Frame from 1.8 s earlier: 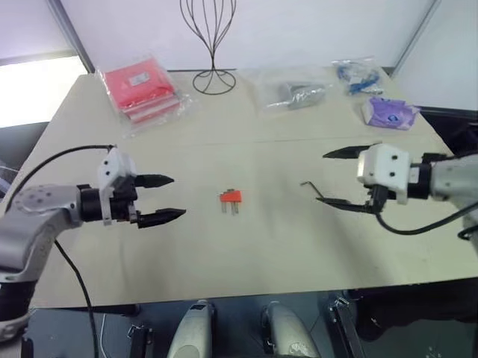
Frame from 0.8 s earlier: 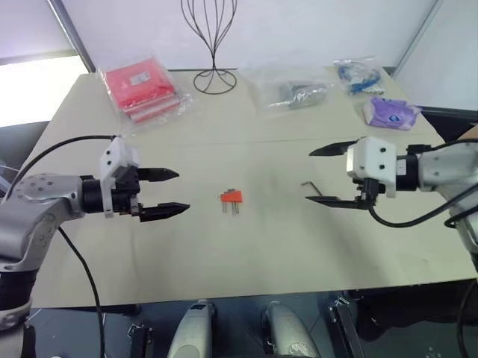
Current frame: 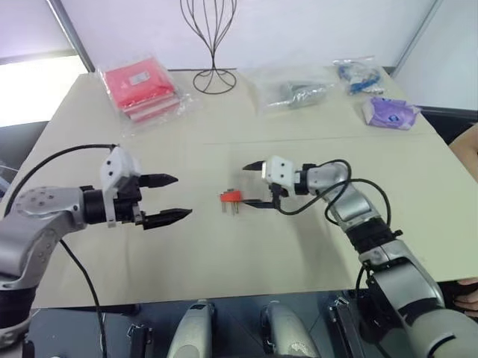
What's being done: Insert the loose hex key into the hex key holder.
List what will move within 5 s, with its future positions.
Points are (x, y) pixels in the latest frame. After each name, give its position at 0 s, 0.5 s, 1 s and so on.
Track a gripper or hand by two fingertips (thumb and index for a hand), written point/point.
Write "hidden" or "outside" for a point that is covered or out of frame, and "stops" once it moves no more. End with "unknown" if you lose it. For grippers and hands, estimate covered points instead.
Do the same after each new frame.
orange hex key holder: (231, 198) (231, 198) (229, 198) (224, 199) (221, 199) (221, 198) (221, 198) (231, 185) (224, 163) (219, 154) (218, 153)
left gripper: (178, 180)/(193, 210) (173, 179)/(188, 211) (171, 178)/(186, 210) (170, 177)/(186, 209) (169, 177)/(185, 210) (169, 176)/(185, 209) (170, 177)/(187, 210) (175, 173)/(190, 204) (201, 142)/(213, 171) (217, 132)/(226, 160) (217, 139)/(227, 158)
right gripper: (242, 169)/(240, 201) (236, 172)/(236, 204) (236, 173)/(234, 204) (231, 176)/(228, 206) (227, 181)/(224, 207) (229, 186)/(225, 204) (229, 191)/(226, 204) (235, 179)/(233, 190) (231, 155)/(232, 168) (227, 144)/(230, 160) (224, 143)/(228, 159)
human hand: (458, 282)/(456, 298) (456, 284)/(456, 300) (455, 283)/(454, 298) (452, 279)/(451, 295) (452, 278)/(451, 294) (453, 280)/(452, 295) (453, 280)/(452, 295) (456, 283)/(455, 299) (462, 281)/(466, 297) (464, 280)/(471, 297) (464, 280)/(471, 297)

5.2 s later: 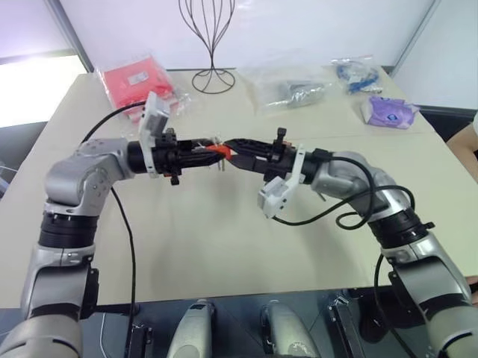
orange hex key holder: (218, 152) (220, 151) (220, 152) (219, 156) (218, 157) (218, 158) (217, 158) (218, 153) (216, 149) (215, 147) (212, 144)
L-shaped metal hex key: (314, 189) (314, 189) (314, 189) (314, 189) (315, 189) (316, 189) (313, 185) (270, 109) (224, 111) (219, 111) (217, 113)
left gripper: (216, 142)/(226, 155) (217, 146)/(224, 154) (216, 147)/(224, 155) (216, 151)/(223, 159) (215, 152)/(222, 160) (214, 154)/(222, 161) (214, 154)/(221, 162) (215, 149)/(223, 156) (213, 144)/(220, 152) (211, 143)/(219, 150) (209, 140)/(217, 147)
right gripper: (223, 142)/(227, 158) (245, 135)/(244, 157) (268, 129)/(262, 159) (296, 130)/(282, 164) (301, 150)/(293, 173) (307, 171)/(305, 182) (307, 181)/(309, 186) (270, 100)/(268, 105) (224, 100)/(222, 105) (219, 101)/(216, 106) (217, 103)/(215, 107)
human hand: (464, 280)/(471, 297) outside outside outside outside outside outside (457, 284)/(455, 299) stops

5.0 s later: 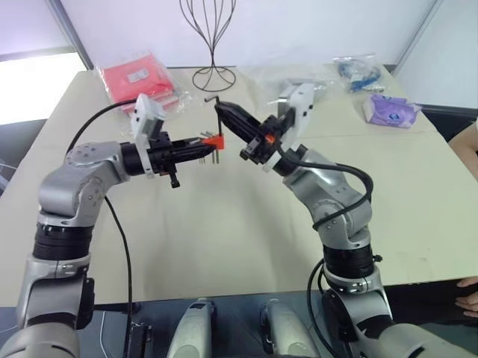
orange hex key holder: (212, 144) (212, 144) (214, 144) (214, 145) (212, 143) (212, 142) (212, 142) (218, 144) (232, 153) (294, 176) (293, 193)
L-shaped metal hex key: (217, 113) (216, 110) (217, 110) (218, 112) (217, 113) (218, 114) (218, 116) (224, 134) (238, 155) (300, 178) (298, 192)
left gripper: (209, 140)/(217, 147) (209, 140)/(217, 148) (211, 140)/(218, 148) (211, 140)/(218, 148) (209, 139)/(217, 147) (208, 139)/(216, 146) (209, 138)/(217, 145) (214, 140)/(222, 148) (227, 148)/(235, 157) (290, 171)/(297, 177) (289, 189)/(296, 195)
right gripper: (217, 103)/(215, 107) (216, 100)/(214, 104) (217, 100)/(215, 104) (219, 101)/(216, 105) (218, 102)/(216, 107) (219, 102)/(217, 107) (219, 104)/(217, 109) (250, 124)/(239, 140) (288, 133)/(267, 160) (323, 134)/(302, 168) (324, 136)/(300, 169)

